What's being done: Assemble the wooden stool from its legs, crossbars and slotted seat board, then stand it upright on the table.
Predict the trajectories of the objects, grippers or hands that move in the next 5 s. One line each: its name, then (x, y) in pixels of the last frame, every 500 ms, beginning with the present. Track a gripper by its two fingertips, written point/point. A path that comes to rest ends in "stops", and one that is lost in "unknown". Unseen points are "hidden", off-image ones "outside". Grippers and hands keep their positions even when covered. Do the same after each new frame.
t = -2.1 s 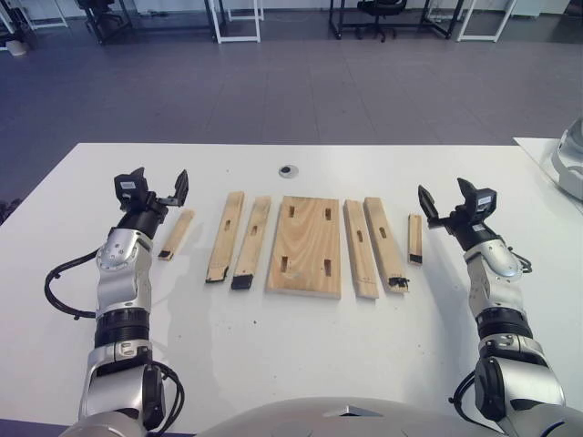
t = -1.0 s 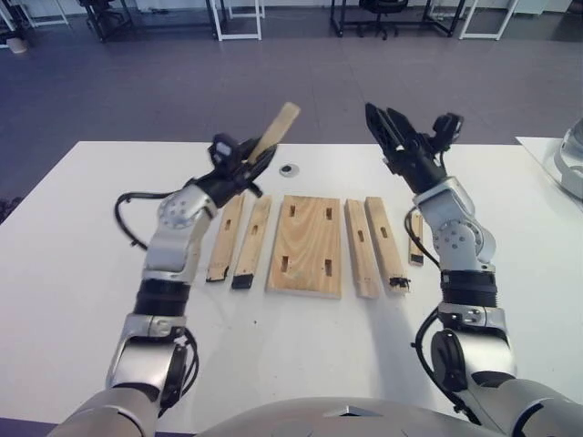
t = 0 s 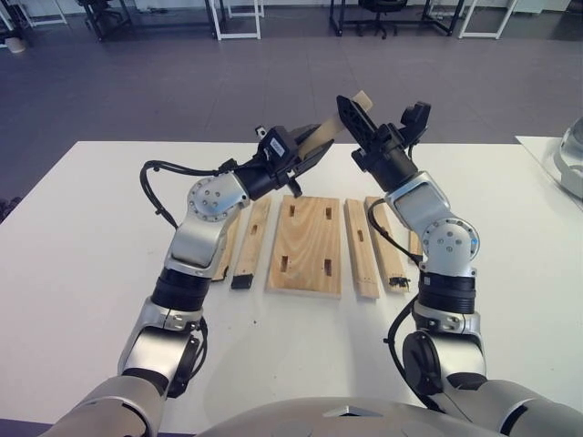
short wooden crossbar: (331, 128) (378, 205) (385, 216) (375, 214) (382, 208) (384, 208) (387, 208) (375, 200) (343, 179) (332, 191) (311, 199)
slotted wooden stool leg: (361, 249) (361, 249) (363, 249) (371, 246) (375, 241) (377, 239) (378, 236) (365, 225) (325, 195) (309, 204) (282, 209)
slotted wooden stool leg: (385, 245) (385, 245) (385, 245) (390, 244) (398, 242) (406, 241) (416, 239) stops
left gripper: (322, 125)/(334, 139) (270, 152)/(293, 170) (261, 151)/(288, 167) (259, 153)/(285, 168) (258, 156)/(284, 168) (256, 157)/(282, 171) (254, 158)/(280, 174) (260, 162)/(281, 173) (286, 174)/(291, 168) (292, 179)/(299, 170) (267, 183)/(274, 175)
right gripper: (338, 96)/(349, 100) (383, 184)/(393, 188) (391, 194)/(401, 197) (370, 195)/(381, 194) (369, 205)/(387, 205) (365, 227)/(389, 221) (369, 248)/(393, 237) (362, 239)/(382, 229) (332, 220)/(351, 201) (321, 229)/(339, 208) (326, 235)/(345, 211)

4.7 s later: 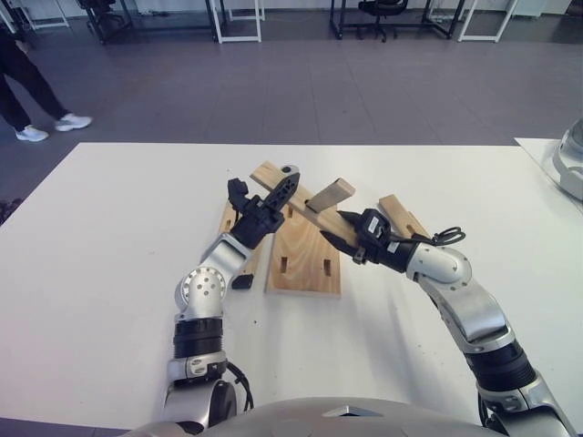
short wooden crossbar: (331, 195) (298, 202) (298, 212) (297, 221) (301, 229) (323, 229) (346, 229) (354, 229) stops
slotted wooden stool leg: (251, 242) (251, 242) (252, 243) (252, 243) (252, 244) (252, 244) (252, 244) (252, 244) (252, 243) (255, 242) (276, 133)
slotted wooden stool leg: (307, 207) (266, 210) (260, 212) (254, 214) (253, 216) (275, 219) (296, 222) (305, 223) stops
slotted wooden seat board: (305, 246) (305, 246) (303, 245) (301, 244) (302, 243) (317, 243) (332, 242) (338, 242) stops
left gripper: (292, 181)/(300, 172) (250, 185)/(257, 177) (245, 186)/(257, 180) (241, 187)/(257, 184) (242, 186)/(262, 185) (265, 176)/(288, 175) (287, 165)/(315, 165) (269, 189)/(296, 190) (233, 229)/(258, 231) (237, 238)/(258, 247) (250, 155)/(273, 165)
right gripper: (320, 230)/(337, 210) (330, 238)/(350, 211) (337, 246)/(356, 221) (343, 255)/(363, 231) (354, 257)/(374, 235) (377, 231)/(401, 210) (401, 204)/(429, 186) (409, 200)/(439, 184) (407, 209)/(437, 194) (401, 209)/(430, 196) (392, 109)/(416, 105)

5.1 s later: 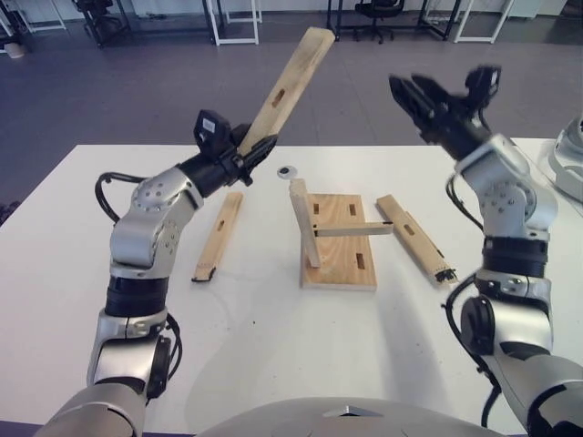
short wooden crossbar: (354, 229) (354, 229) (354, 229) (354, 229) (354, 229) (362, 228) (372, 228) (356, 233) (346, 238) (342, 239) (337, 236)
slotted wooden stool leg: (283, 96) (318, 67) (347, 92) (400, 164) (418, 207) (422, 223) (417, 218) (399, 218) (388, 219) (387, 223) (384, 226)
slotted wooden stool leg: (305, 223) (305, 223) (305, 223) (305, 223) (305, 223) (314, 224) (327, 227) (313, 236) (303, 242) (298, 242) (292, 234)
slotted wooden seat board: (338, 242) (338, 242) (338, 242) (338, 242) (338, 242) (342, 242) (347, 242) (330, 246) (320, 249) stops
left gripper: (254, 126)/(278, 136) (279, 95)/(303, 112) (290, 100)/(314, 123) (274, 94)/(304, 129) (256, 122)/(291, 150) (253, 144)/(291, 164) (277, 142)/(316, 162) (260, 154)/(300, 164) (254, 186)/(289, 196) (264, 227)/(290, 249) (267, 176)/(298, 199)
right gripper: (390, 76)/(413, 75) (386, 5)/(405, 5) (385, 20)/(399, 20) (429, 118)/(442, 121) (444, 167)/(457, 170) (441, 182)/(454, 185) (423, 180)/(446, 184) (391, 193)/(421, 192) (370, 222)/(396, 214) (367, 253)/(379, 238) (374, 194)/(389, 183)

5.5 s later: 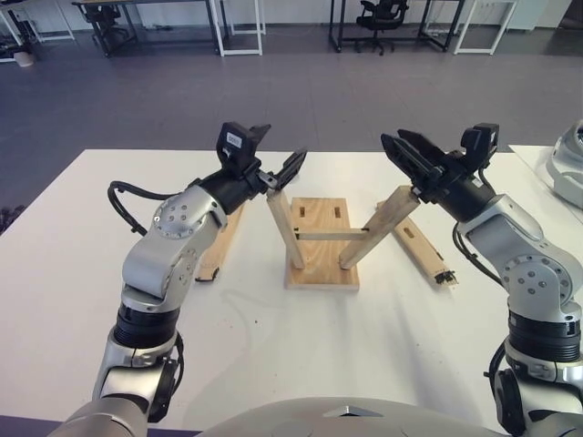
short wooden crossbar: (332, 234) (333, 231) (332, 229) (323, 223) (288, 238) (276, 240) (286, 203) (293, 200) (310, 191) (321, 185) (321, 185)
slotted wooden stool leg: (380, 228) (381, 224) (379, 222) (368, 218) (320, 255) (295, 274) (262, 221) (261, 212) (276, 193) (284, 182) (284, 182)
slotted wooden stool leg: (285, 227) (286, 223) (286, 220) (279, 210) (258, 211) (258, 212) (300, 175) (317, 176) (341, 175) (356, 174) (356, 174)
slotted wooden stool leg: (416, 239) (416, 239) (416, 239) (416, 239) (416, 239) (416, 239) (411, 239) (416, 239) (416, 239) (411, 240) (399, 241)
slotted wooden seat board: (322, 243) (323, 240) (322, 239) (318, 234) (313, 255) (318, 269) (323, 259) (326, 267) (330, 262) stops
left gripper: (271, 125)/(306, 148) (187, 105)/(237, 110) (224, 164)/(266, 169) (220, 178)/(258, 189) (214, 238)/(234, 267) (249, 259)/(259, 295) (254, 192)/(267, 222) (279, 257)/(281, 295) (271, 232)/(283, 264) (265, 215)/(284, 242) (263, 207)/(284, 234)
right gripper: (382, 135)/(398, 129) (429, 154)/(447, 154) (408, 187)/(426, 182) (393, 188)/(413, 180) (318, 227)/(328, 206) (358, 244)/(362, 224) (388, 241)/(396, 218) (362, 247)/(365, 228) (401, 234)/(415, 221) (423, 228)/(441, 220) (417, 232)/(434, 224)

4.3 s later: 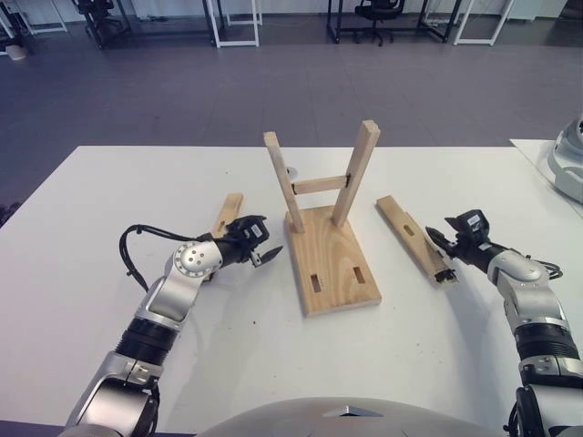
short wooden crossbar: (424, 236) (420, 235) (416, 234) (400, 219) (337, 144) (279, 93) (243, 138) (207, 183) (193, 204) (194, 207) (199, 205)
slotted wooden stool leg: (416, 239) (404, 240) (391, 241) (381, 242) stops
left gripper: (266, 218)/(283, 246) (264, 210)/(284, 237) (262, 203)/(285, 228) (263, 179)/(286, 201) (273, 93)/(290, 97) (273, 37)/(285, 27) (237, 98)/(247, 90) (201, 159)/(208, 152) (186, 186)/(192, 181) (187, 189)/(193, 184) (191, 188)/(201, 184)
right gripper: (425, 227)/(445, 218) (420, 231)/(437, 222) (414, 234)/(429, 227) (397, 225)/(411, 216) (337, 159)/(352, 142) (296, 112)/(312, 88) (333, 136)/(353, 116) (370, 161)/(393, 144) (383, 172)/(406, 158) (379, 174)/(402, 160) (377, 175)/(400, 161)

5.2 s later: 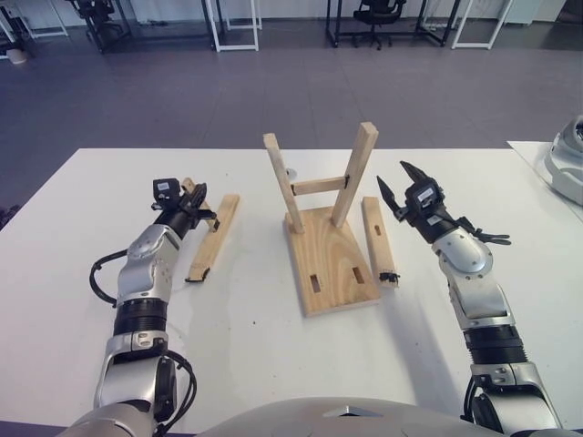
short wooden crossbar: (201, 204) (202, 204) (203, 204) (204, 204) (171, 161) (186, 109) (253, 80) (292, 124) (367, 205) (395, 224) (357, 230)
slotted wooden stool leg: (214, 238) (213, 237) (213, 236) (212, 236) (199, 188) (231, 136) (300, 111) (324, 149) (397, 222) (432, 232) (402, 217)
left gripper: (192, 187)/(205, 183) (197, 201)/(213, 201) (201, 215)/(220, 219) (206, 229)/(228, 238) (185, 197)/(207, 202) (206, 158)/(230, 167) (263, 132)/(288, 151) (272, 153)/(295, 177) (259, 182)/(286, 208) (253, 190)/(281, 217) (257, 188)/(284, 213)
right gripper: (377, 176)/(400, 161) (377, 177)/(400, 163) (377, 179)/(399, 165) (376, 180)/(399, 167) (377, 129)/(400, 120) (349, 67)/(370, 64) (308, 34)/(326, 37) (344, 91)/(359, 94) (417, 174)/(431, 179) (450, 189)/(464, 194) (398, 178)/(414, 181)

